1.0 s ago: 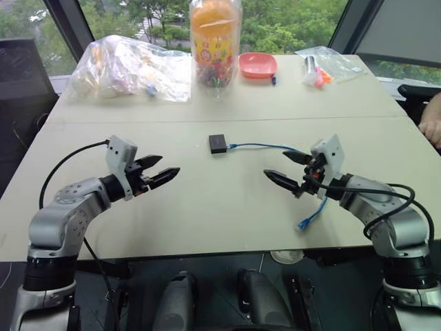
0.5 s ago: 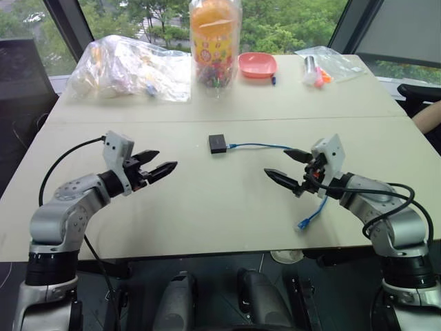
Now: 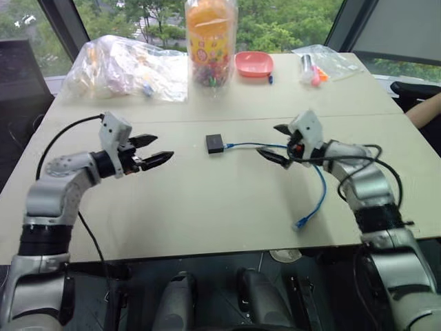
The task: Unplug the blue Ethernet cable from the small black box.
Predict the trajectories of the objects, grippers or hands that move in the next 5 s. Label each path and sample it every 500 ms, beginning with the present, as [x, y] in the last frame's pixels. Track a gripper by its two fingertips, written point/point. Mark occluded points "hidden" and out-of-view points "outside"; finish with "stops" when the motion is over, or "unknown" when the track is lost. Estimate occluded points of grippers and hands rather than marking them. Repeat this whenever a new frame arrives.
small black box: [215, 143] [213, 143] [205, 145] [213, 128] [220, 112] [222, 115] [225, 104] [219, 97] [222, 98] stops
blue Ethernet cable: [295, 170] [293, 170] [283, 172] [289, 165] [296, 159] [297, 160] [294, 154] [299, 147] [302, 147] stops
left gripper: [174, 152]/[158, 137] [168, 164]/[154, 148] [166, 162]/[150, 147] [192, 135]/[182, 129] [218, 108]/[215, 112] [221, 107]/[218, 112] [221, 97]/[220, 101] [218, 86]/[216, 92] [222, 85]/[219, 92] stops
right gripper: [256, 149]/[274, 127] [225, 159]/[238, 140] [220, 154]/[223, 150] [229, 137]/[232, 133] [239, 121]/[241, 117] [240, 124]/[243, 119] [243, 134]/[265, 123] [240, 106]/[246, 106] [236, 101]/[239, 103] stops

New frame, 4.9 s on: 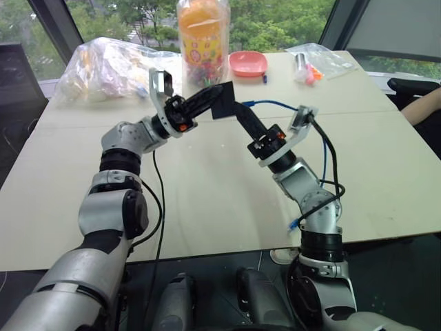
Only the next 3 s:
small black box: [223, 100] [220, 103] [220, 103] [186, 96] [207, 114] [227, 131] [241, 148]
blue Ethernet cable: [302, 148] [301, 150] [304, 149] [327, 154] [326, 164] [325, 174] [324, 181]
left gripper: [223, 87]/[220, 94] [220, 90]/[218, 97] [220, 90]/[218, 97] [185, 83]/[183, 90] [209, 103]/[204, 104] [233, 122]/[225, 118] [255, 137]/[238, 128]
right gripper: [234, 102]/[237, 104] [233, 102]/[236, 105] [234, 104]/[238, 106] [274, 101]/[277, 103] [271, 114]/[281, 115] [268, 127]/[285, 127] [265, 137]/[288, 136]

